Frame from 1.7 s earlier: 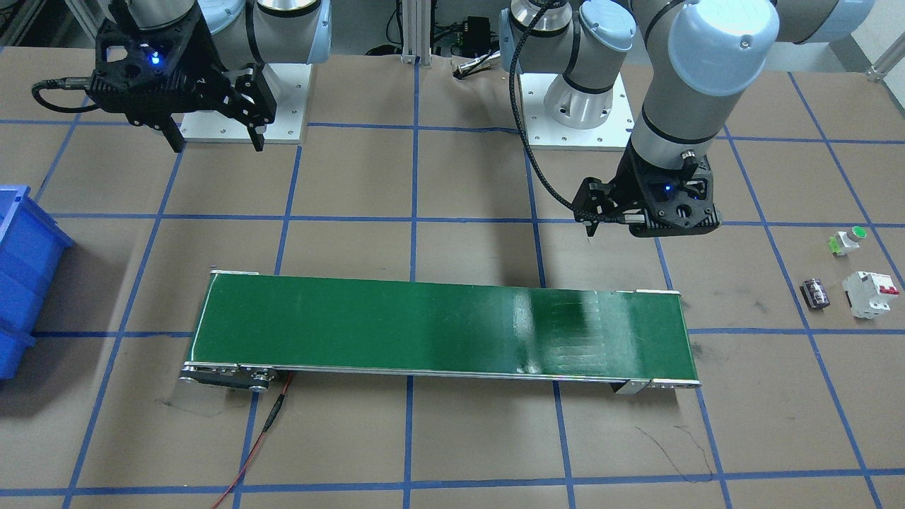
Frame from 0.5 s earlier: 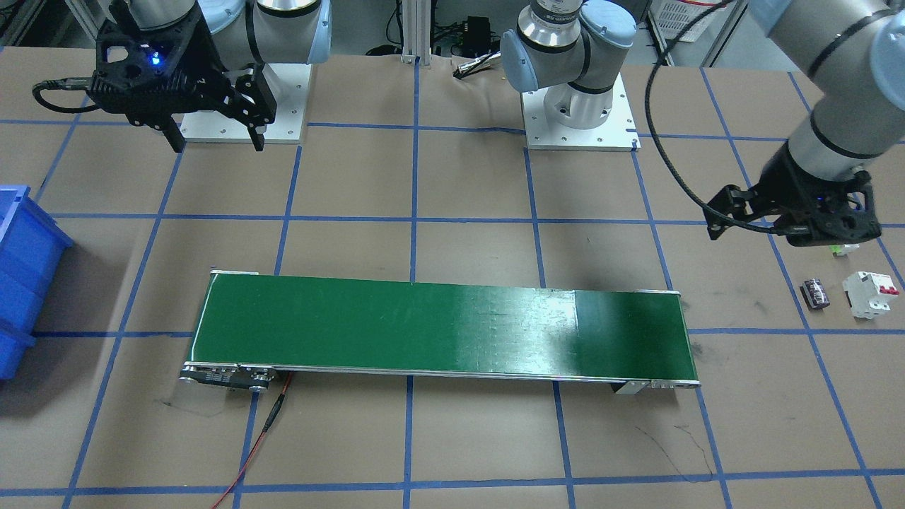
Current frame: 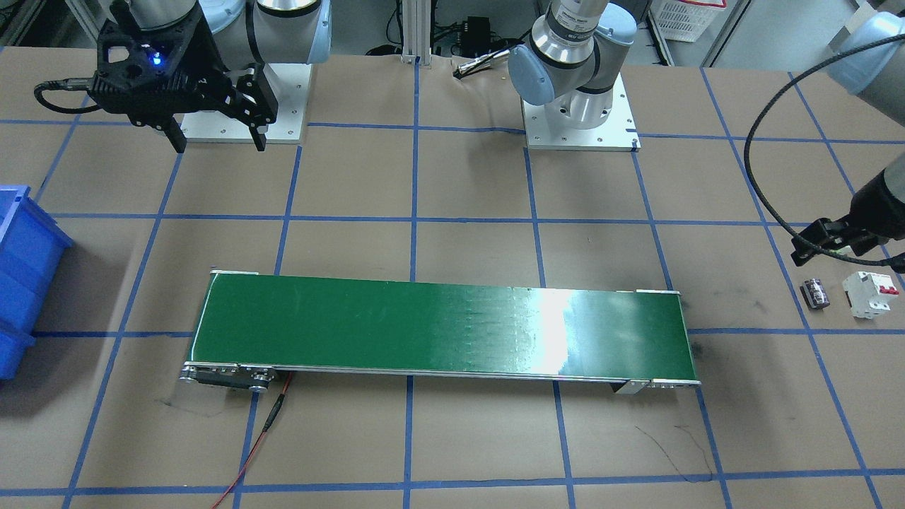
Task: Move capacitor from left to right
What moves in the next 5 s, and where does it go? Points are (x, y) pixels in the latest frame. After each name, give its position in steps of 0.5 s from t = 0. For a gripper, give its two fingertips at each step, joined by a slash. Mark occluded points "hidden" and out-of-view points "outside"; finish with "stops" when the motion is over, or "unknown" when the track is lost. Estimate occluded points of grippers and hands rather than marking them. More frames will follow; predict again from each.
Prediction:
small dark cylindrical capacitor: (814, 294) (814, 294) (814, 294) (814, 294) (814, 294) (815, 294) (825, 290) (829, 289) (774, 310) (719, 331) (680, 344)
robot's left gripper: (852, 253)/(797, 263) (861, 284)/(814, 292) (840, 296)/(803, 303) (835, 292)/(801, 300) (829, 290)/(797, 297) (827, 288)/(797, 294) (822, 289)/(798, 294) (841, 279)/(824, 281) (845, 293)/(822, 292) (726, 327)/(704, 325) (684, 341)/(664, 339)

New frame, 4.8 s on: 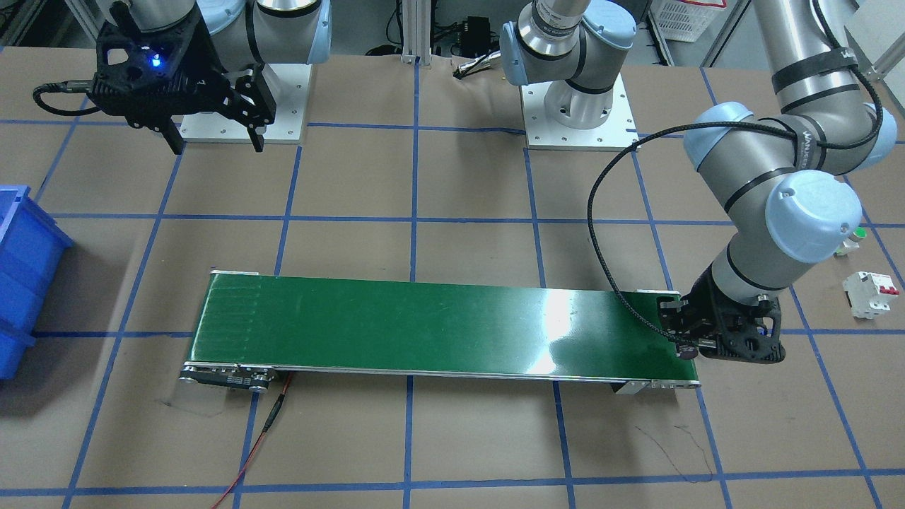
small dark cylindrical capacitor: (684, 344) (673, 344) (662, 345) (645, 344) (611, 342) (584, 341) (557, 340) (531, 339) (504, 338) (476, 337) (448, 336)
robot's left gripper: (692, 337)/(672, 335) (674, 344)/(656, 344) (677, 328)/(644, 332) (693, 274)/(636, 281) (700, 220)/(640, 227) (701, 218)/(640, 225) (702, 220)/(642, 227) stops
robot's right gripper: (259, 150)/(185, 152) (260, 150)/(186, 151) (259, 150)/(186, 151) (256, 151)/(181, 154) (245, 189)/(171, 190) (239, 274)/(167, 274) (254, 319)/(188, 322) (273, 321)/(217, 325) (269, 321)/(212, 324) (271, 318)/(214, 326) (274, 314)/(218, 324)

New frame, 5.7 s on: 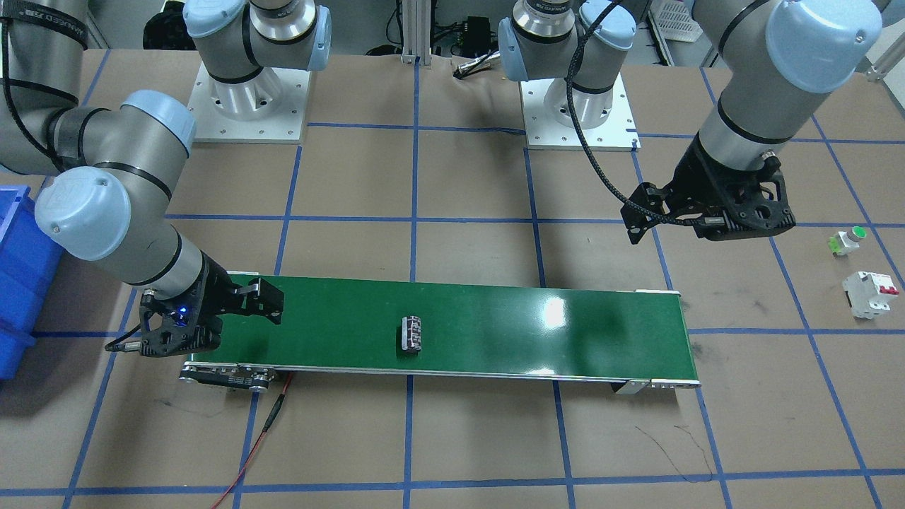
small dark cylindrical capacitor: (410, 334) (384, 333) (364, 332) (340, 332) (302, 332) (270, 333) hidden hidden hidden hidden hidden
robot's right gripper: (277, 318)/(223, 326) (279, 321)/(225, 324) (284, 323)/(230, 325) (293, 326)/(238, 325) (296, 328)/(241, 328) (287, 330)/(236, 333) (254, 331)/(234, 331) (158, 334)/(134, 333) outside outside outside

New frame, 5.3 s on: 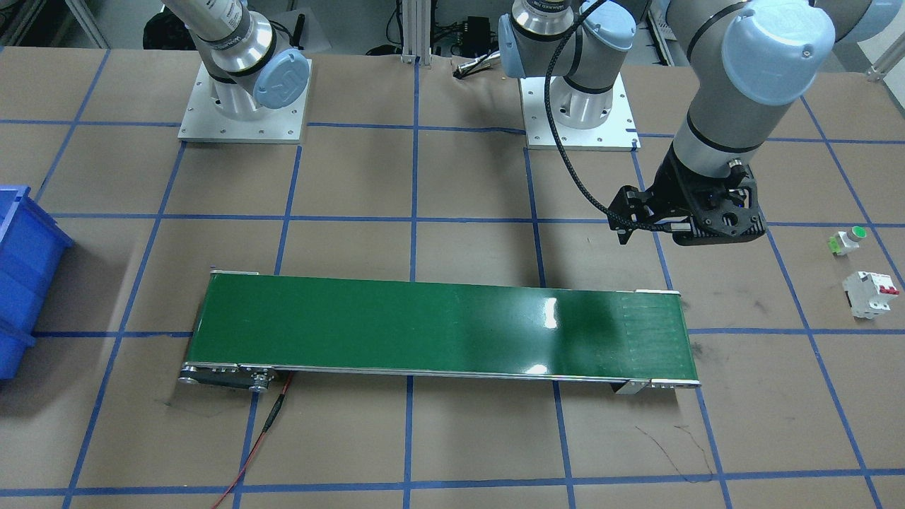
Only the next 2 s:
robot's left gripper: (686, 234)/(623, 239) (686, 233)/(623, 238) (673, 230)/(610, 233) (647, 232)/(585, 231) (645, 232)/(583, 231)
robot's right gripper: outside outside (104, 170)/(28, 168) (247, 184)/(177, 180) (271, 188)/(203, 185)

